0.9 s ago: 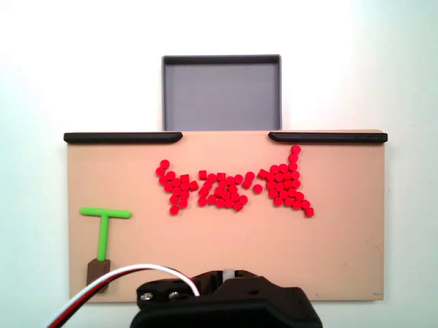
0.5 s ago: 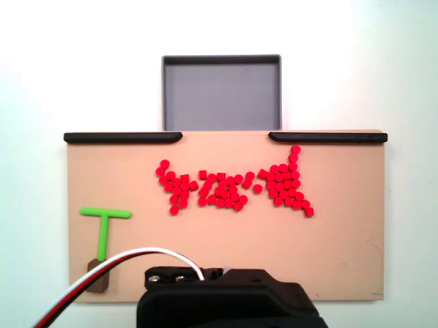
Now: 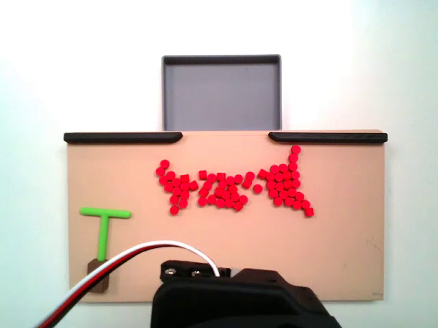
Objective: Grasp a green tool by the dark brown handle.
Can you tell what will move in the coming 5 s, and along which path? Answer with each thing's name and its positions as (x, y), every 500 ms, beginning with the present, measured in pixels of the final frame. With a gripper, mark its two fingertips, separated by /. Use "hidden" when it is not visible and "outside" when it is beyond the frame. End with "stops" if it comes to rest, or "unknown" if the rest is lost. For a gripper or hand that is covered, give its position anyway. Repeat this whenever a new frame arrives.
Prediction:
black robot gripper: (234, 271)/(240, 271) (234, 271)/(240, 271) (193, 272)/(199, 272) (145, 302)/(151, 302) (123, 320)/(129, 320) (109, 314)/(114, 314) (101, 295)/(107, 296) (90, 286)/(101, 287) (85, 283)/(104, 284) (79, 279)/(108, 281) (74, 276)/(112, 278)

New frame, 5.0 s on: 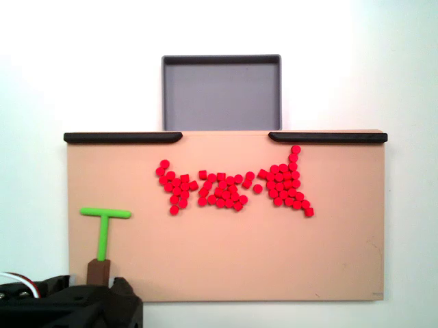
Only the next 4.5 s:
green T-shaped tool with brown handle: (103, 249) (102, 249) (108, 247) (105, 248) (101, 247) (123, 248) (175, 235) (211, 227) (222, 226) (226, 226)
black robot gripper: (74, 276)/(112, 278) (81, 275)/(113, 277) (93, 275)/(114, 276) (90, 276)/(112, 277) (86, 276)/(108, 277) (110, 280)/(134, 278) (163, 267)/(188, 266) (198, 257)/(223, 257) (210, 255)/(235, 256) (214, 256)/(240, 256)

